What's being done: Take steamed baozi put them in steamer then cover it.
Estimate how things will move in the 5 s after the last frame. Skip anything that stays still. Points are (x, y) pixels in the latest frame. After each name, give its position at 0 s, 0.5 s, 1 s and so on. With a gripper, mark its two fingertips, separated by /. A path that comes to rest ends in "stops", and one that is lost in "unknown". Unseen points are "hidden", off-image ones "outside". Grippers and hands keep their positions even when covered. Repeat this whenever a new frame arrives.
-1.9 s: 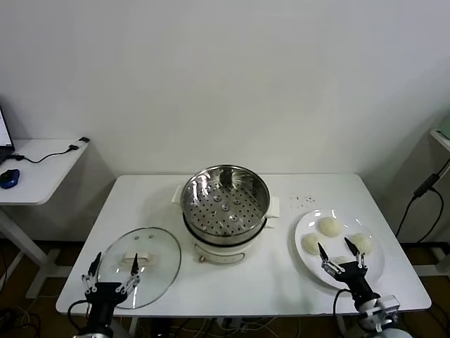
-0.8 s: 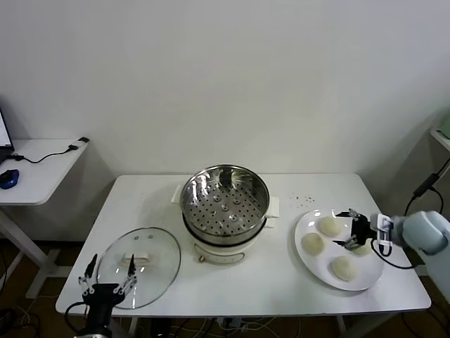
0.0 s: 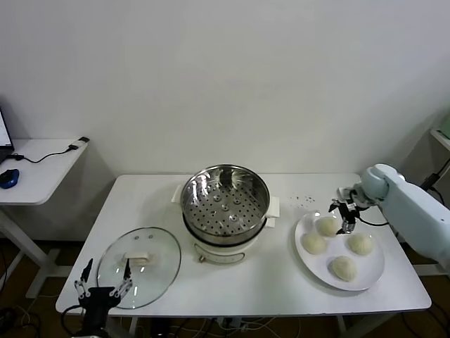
white baozi: (328, 226) (328, 227) (326, 220) (317, 202) (277, 158) (235, 165) (226, 186) (225, 191) stops
robot's right gripper: (329, 214)/(336, 236) (329, 217)/(336, 238) (329, 218)/(336, 235) (311, 183)/(321, 199) (253, 146)/(272, 157) (217, 171)/(238, 173) (214, 188)/(235, 188) (215, 189)/(240, 189) (228, 167)/(253, 174) (283, 170)/(296, 193) (312, 214)/(318, 238)

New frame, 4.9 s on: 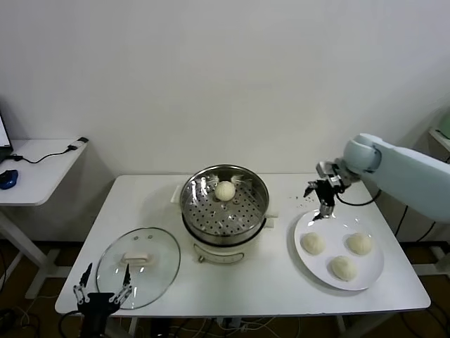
white baozi: (313, 244) (313, 244) (312, 243) (312, 234) (305, 201) (264, 198) (223, 196) (206, 202) (206, 210) stops
robot's right gripper: (310, 207)/(317, 230) (314, 230)/(320, 253) (313, 235)/(318, 256) (315, 227)/(318, 246) (306, 172)/(309, 192) (247, 152)/(250, 171) (209, 181)/(213, 200) (207, 199)/(211, 218) (209, 196)/(214, 218) (246, 175)/(252, 199) (302, 202)/(310, 227)

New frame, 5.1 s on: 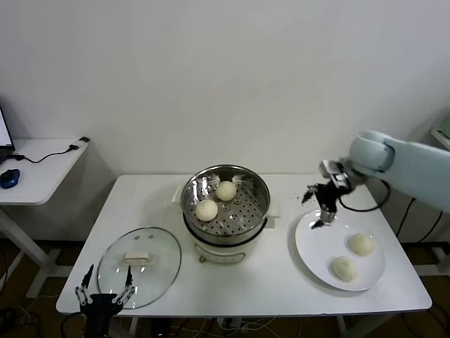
white baozi: (344, 268) (344, 268) (343, 268) (342, 266) (329, 231) (287, 200) (252, 191) (238, 210) (227, 225) stops
robot's left gripper: (95, 264)/(130, 265) (97, 264)/(131, 266) (96, 267)/(131, 269) (97, 268)/(131, 269) (97, 268)/(131, 270) (96, 268)/(131, 270) (94, 272)/(129, 272) (92, 276)/(127, 276) (93, 276)/(128, 276) (95, 273)/(130, 273) (98, 270)/(133, 271)
robot's right gripper: (311, 212)/(319, 237) (341, 250)/(349, 276) (340, 254)/(348, 279) (337, 257)/(344, 277) (321, 220)/(333, 239) (272, 176)/(292, 187) (231, 200)/(254, 202) (220, 227)/(243, 226) (215, 225)/(242, 222) (231, 191)/(258, 196) (297, 184)/(312, 206)

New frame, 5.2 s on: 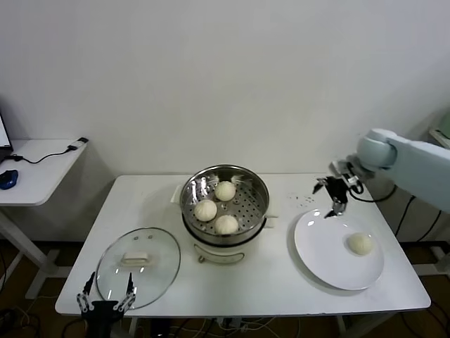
white baozi: (361, 244) (361, 244) (361, 243) (358, 239) (337, 213) (288, 172) (245, 182) (245, 201) (247, 204) stops
robot's left gripper: (97, 271)/(131, 272) (98, 274)/(133, 275) (98, 275)/(133, 276) (99, 275)/(133, 276) (102, 271)/(136, 272) (103, 265)/(138, 266) (100, 265)/(135, 266) (101, 266)/(136, 267) (101, 265)/(135, 266) (100, 263)/(135, 265) (97, 261)/(132, 262)
robot's right gripper: (319, 198)/(329, 222) (353, 226)/(358, 250) (360, 232)/(365, 255) (359, 235)/(364, 254) (340, 203)/(343, 221) (284, 160)/(286, 179) (250, 177)/(253, 196) (248, 195)/(253, 213) (249, 193)/(255, 214) (247, 175)/(252, 198) (247, 157)/(242, 181)

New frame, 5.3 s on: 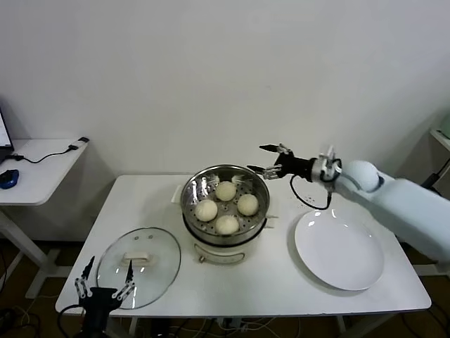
glass lid with white handle: (139, 268) (139, 268) (139, 268) (139, 268) (139, 268) (137, 266) (129, 257) (115, 238) (113, 220) (159, 209) (205, 198)
robot's left gripper: (96, 256)/(131, 260) (103, 245)/(130, 260) (126, 250)/(133, 268) (132, 245)/(136, 261) (133, 237)/(136, 253) (137, 237)/(139, 246) (133, 239)/(134, 240) (109, 221)/(109, 222) (109, 189)/(110, 191) (153, 174)/(153, 176) (203, 165)/(203, 167)
robot's right gripper: (262, 151)/(248, 170) (296, 173)/(277, 185) (327, 203)/(306, 210) (337, 219)/(315, 226) (339, 228)/(317, 235) (335, 233)/(313, 241) (335, 234)/(313, 242) (338, 229)/(315, 237) (334, 225)/(313, 233) (328, 222)/(307, 230) (332, 220)/(311, 228)

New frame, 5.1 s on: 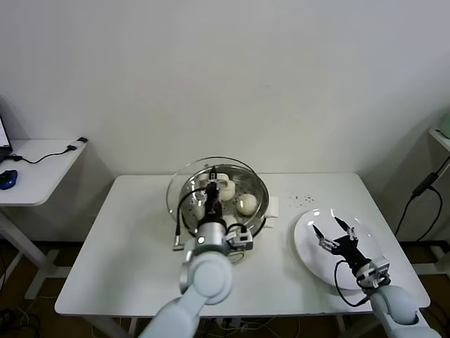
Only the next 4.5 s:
glass lid with white handle: (214, 196) (224, 198) stops
robot's left gripper: (210, 167)/(211, 169) (224, 171)/(224, 173) (226, 173)/(226, 175) (225, 173)/(225, 175) (225, 176)/(226, 178) (222, 172)/(223, 182) (214, 170)/(217, 192) (177, 178)/(190, 199) (122, 208)/(151, 222) (104, 225)/(139, 229)

